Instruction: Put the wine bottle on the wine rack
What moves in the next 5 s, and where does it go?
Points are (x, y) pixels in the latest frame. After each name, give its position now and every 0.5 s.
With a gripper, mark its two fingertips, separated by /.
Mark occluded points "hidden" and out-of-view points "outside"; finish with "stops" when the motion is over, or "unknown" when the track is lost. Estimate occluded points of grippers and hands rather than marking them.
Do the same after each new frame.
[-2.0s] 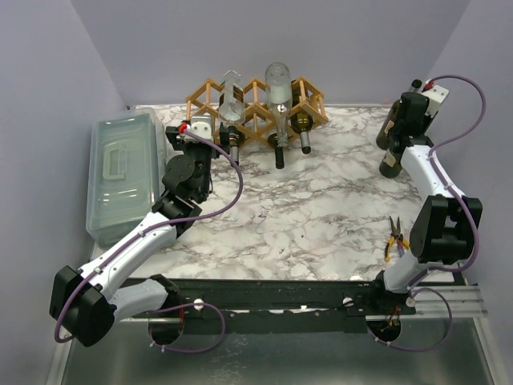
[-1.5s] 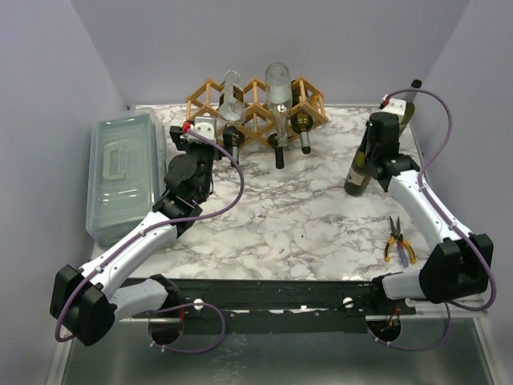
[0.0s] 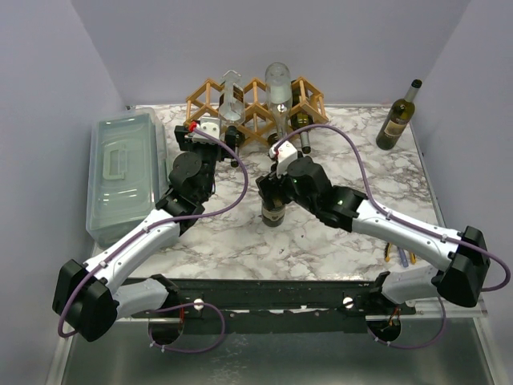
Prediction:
dark wine bottle with cream label: (273, 201) (273, 201) (273, 201) (273, 200) (263, 211) (257, 222) (255, 228) (254, 228) (254, 228) (254, 228) (227, 213)
robot's left gripper: (196, 123)/(228, 127) (196, 124)/(229, 129) (201, 122)/(234, 126) (195, 140)/(228, 141) (212, 184)/(240, 183) (234, 233)/(254, 224) (243, 252)/(257, 241) (246, 257)/(256, 248) (249, 255)/(256, 247) (248, 251)/(254, 246) (224, 245)/(231, 241)
robot's right gripper: (261, 191)/(285, 174) (270, 211)/(293, 193) (269, 213)/(291, 195) (260, 205)/(277, 190) (254, 220)/(264, 198) (251, 233)/(257, 210) (249, 235)/(254, 214) (249, 235)/(253, 214) (249, 236)/(253, 216) (249, 236)/(254, 215) (252, 243)/(259, 216)

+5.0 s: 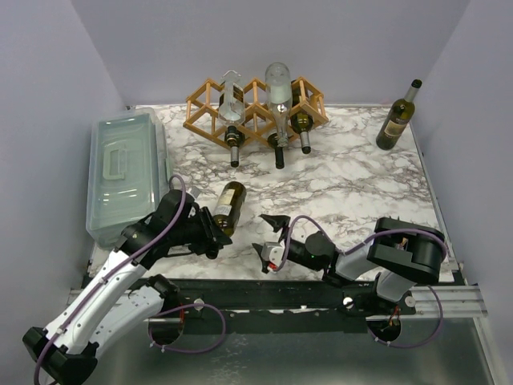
dark wine bottle with cream label: (227, 213) (208, 201) (205, 183) (208, 167) (204, 159) (207, 155) (208, 147) (209, 137) (209, 128) (209, 122) (209, 120)
robot's left gripper: (224, 245)/(231, 241) (205, 238)/(213, 236) (203, 222)/(211, 220) (208, 206)/(217, 205) (201, 194)/(209, 192) (205, 188)/(213, 186) (207, 179)/(215, 177) (208, 170)/(216, 168) (210, 160)/(217, 159) (210, 151)/(217, 149) (209, 146)/(216, 144)
robot's right gripper: (252, 243)/(259, 216) (258, 229)/(273, 205) (266, 196)/(291, 178) (288, 167)/(317, 157) (299, 175)/(328, 165) stops

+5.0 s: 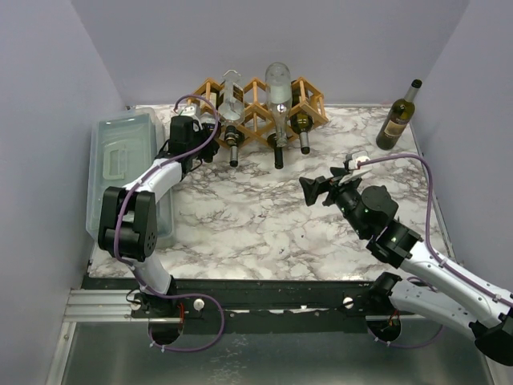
green wine bottle with brown label: (397, 120) (397, 120) (397, 120) (397, 120) (397, 120) (397, 120) (397, 120) (397, 120) (391, 117) (356, 152) (323, 182)
robot's left gripper: (209, 146)/(216, 144) (198, 143)/(215, 139) (173, 129)/(202, 124) (187, 125)/(216, 124) (201, 122)/(229, 124) (203, 122)/(231, 124) (204, 123)/(232, 125) (205, 124)/(233, 126) (206, 124)/(233, 126) (207, 125)/(234, 126) (212, 126)/(238, 124)
robot's right gripper: (301, 177)/(330, 167) (301, 177)/(330, 168) (299, 171)/(328, 163) (350, 115)/(379, 124) (390, 90)/(415, 106) (387, 108)/(411, 122) (386, 112)/(410, 124) (389, 113)/(413, 122) (381, 119)/(401, 123) (348, 149)/(369, 149) (315, 186)/(335, 179)

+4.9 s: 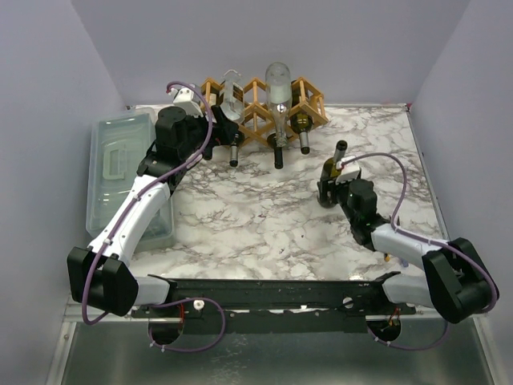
green wine bottle with brown label: (331, 178) (289, 200) (273, 215) (271, 219) (270, 221) (271, 222) (266, 222) (256, 220) (243, 214) (239, 199) (245, 179)
robot's left gripper: (211, 126)/(237, 125) (215, 150)/(238, 145) (227, 213)/(242, 205) (236, 230)/(246, 221) (250, 241)/(257, 235) (258, 249)/(265, 244) (259, 248)/(264, 245) (244, 249)/(250, 246) (233, 247)/(239, 246) (229, 231)/(235, 230) (237, 211)/(244, 210)
robot's right gripper: (320, 182)/(341, 176) (284, 208)/(299, 191) (272, 221)/(278, 201) (269, 226)/(272, 206) (267, 227)/(270, 208) (269, 229)/(271, 209) (272, 230)/(274, 210) (270, 236)/(276, 207) (299, 178)/(330, 166) (334, 161)/(359, 166) (334, 165)/(356, 171)

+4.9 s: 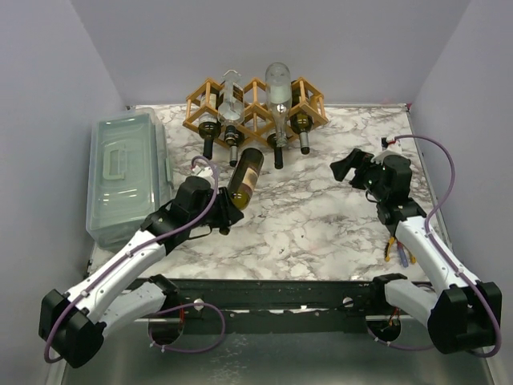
green wine bottle with brown label: (244, 183) (248, 162) (252, 152) (252, 145) (254, 138) (255, 131) (256, 124) stops
square clear glass bottle: (232, 101) (232, 101) (232, 101) (232, 101) (231, 98) (231, 96) stops
robot's left gripper: (236, 215)/(243, 214) (241, 194)/(249, 193) (245, 184)/(253, 183) (244, 175)/(252, 174) (250, 165)/(257, 165) (254, 154)/(262, 153) (254, 146)/(262, 144) (251, 142)/(264, 138) (241, 149)/(264, 141) (230, 143)/(255, 135) (204, 115)/(231, 118)
robot's right gripper: (333, 164)/(356, 170) (334, 167)/(356, 173) (336, 166)/(358, 172) (336, 166)/(358, 172) (336, 166)/(358, 172) (336, 166)/(358, 172) (336, 166)/(358, 172) (336, 166)/(358, 172) (336, 166)/(359, 172) (343, 153)/(367, 161) (391, 123)/(418, 131)

